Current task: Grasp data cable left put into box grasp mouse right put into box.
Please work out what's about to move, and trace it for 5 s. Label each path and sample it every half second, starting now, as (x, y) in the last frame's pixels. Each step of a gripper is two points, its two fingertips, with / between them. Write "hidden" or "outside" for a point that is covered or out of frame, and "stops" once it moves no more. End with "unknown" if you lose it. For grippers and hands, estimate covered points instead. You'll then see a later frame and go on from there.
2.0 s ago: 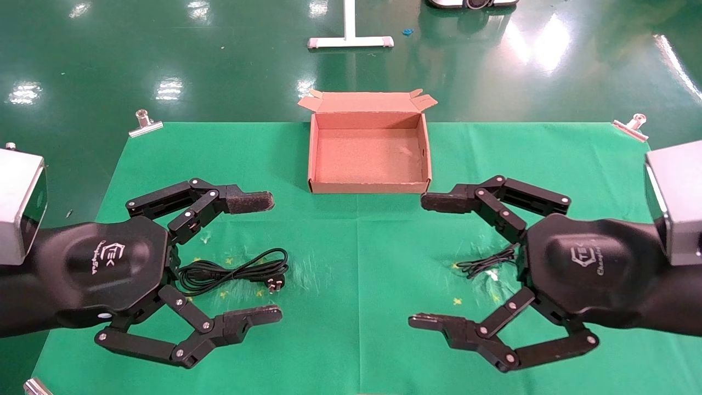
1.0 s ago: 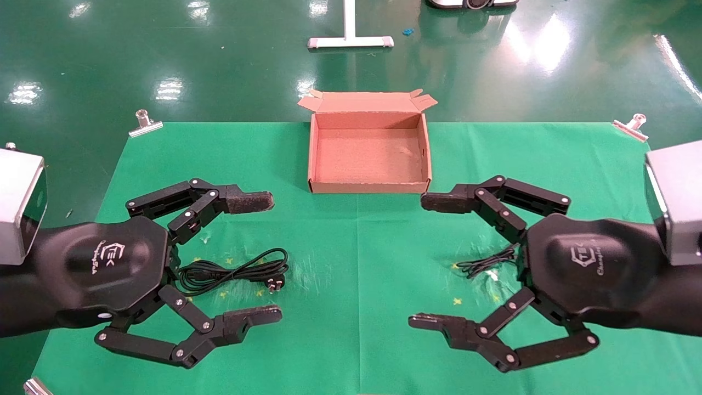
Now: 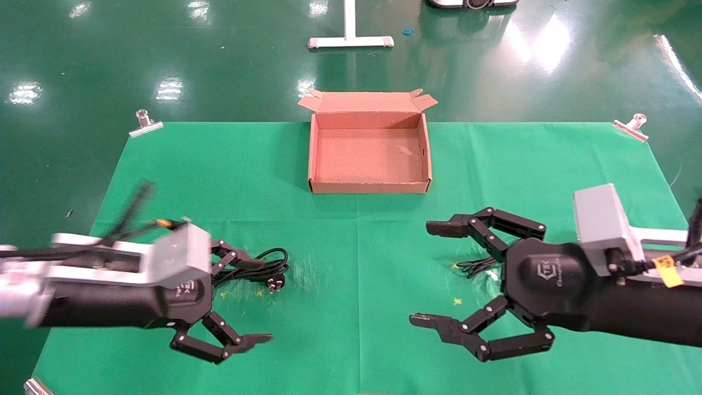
black coiled power cable: (230, 273) (230, 273) (230, 273) (230, 273) (230, 273) (231, 273) (232, 270) (233, 268) (233, 263) (232, 257) (258, 228)
black wired mouse: (552, 264) (552, 264) (552, 264) (552, 264) (552, 264) (552, 264) (552, 264) (552, 264) (552, 264) (553, 261) (553, 247)
robot's left gripper: (257, 328)/(254, 274) (238, 287)/(232, 243) (236, 283)/(229, 241) (234, 279)/(226, 237) (234, 278)/(225, 237) (234, 278)/(225, 237) (234, 278)/(225, 237) (234, 276)/(226, 239) (236, 270)/(231, 246) (235, 262)/(233, 253) (238, 246)/(237, 240)
robot's right gripper: (430, 307)/(441, 238) (446, 305)/(457, 240) (450, 306)/(460, 241) (455, 301)/(465, 237) (475, 305)/(481, 252) (479, 278)/(484, 234) (478, 267)/(484, 225) (477, 266)/(482, 227) (475, 260)/(478, 234) (474, 252)/(475, 242) (476, 238)/(476, 235)

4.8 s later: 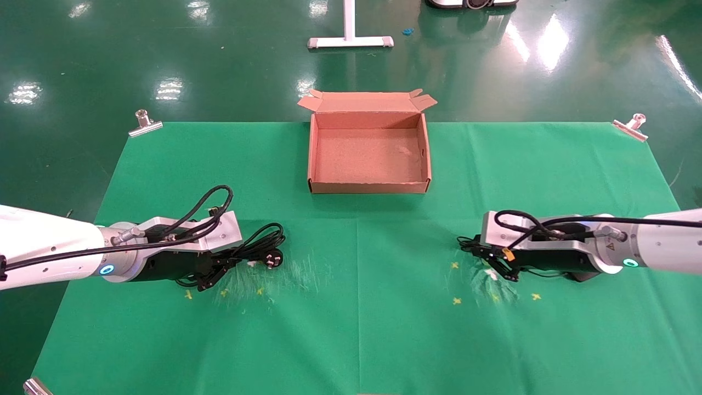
black coiled power cable: (231, 257) (299, 185) (353, 148) (366, 162) (367, 169) stops
black wired mouse: (553, 261) (554, 225) (541, 177) (525, 145) (490, 122) (403, 120) (357, 156) (363, 162) stops
robot's left gripper: (234, 258)/(233, 252) (270, 203)/(269, 197) (352, 153)/(352, 147) (362, 157)/(361, 150) (276, 108)/(271, 91) (220, 96)/(207, 62) (219, 102)/(201, 59) stops
robot's right gripper: (474, 249)/(475, 245) (484, 197)/(484, 195) (519, 115)/(520, 113) (531, 73)/(532, 70) (480, 40)/(481, 37) (374, 50)/(375, 47) (362, 103)/(363, 100) (367, 113)/(368, 109) (366, 121)/(368, 105) (367, 168)/(376, 131) (374, 207)/(389, 157)

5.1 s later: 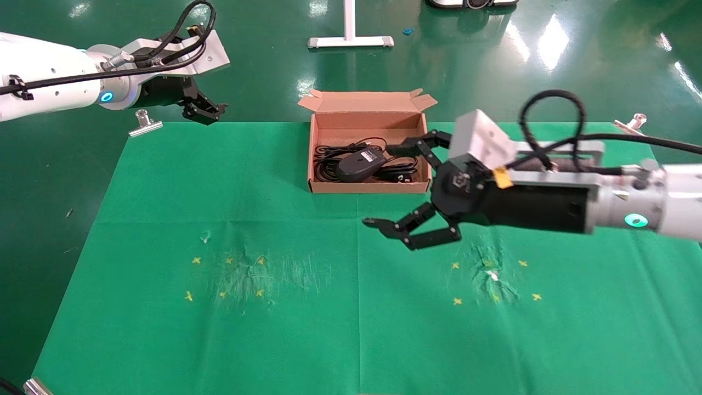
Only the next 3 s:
robot's left gripper: (219, 103)/(201, 59) (230, 123)/(211, 81) (267, 181)/(248, 143) (295, 218)/(276, 178) (299, 251)/(284, 195) (267, 308)/(263, 217) (264, 314)/(260, 219)
robot's right gripper: (376, 215)/(392, 162) (397, 256)/(412, 189) (427, 303)/(435, 216) stops

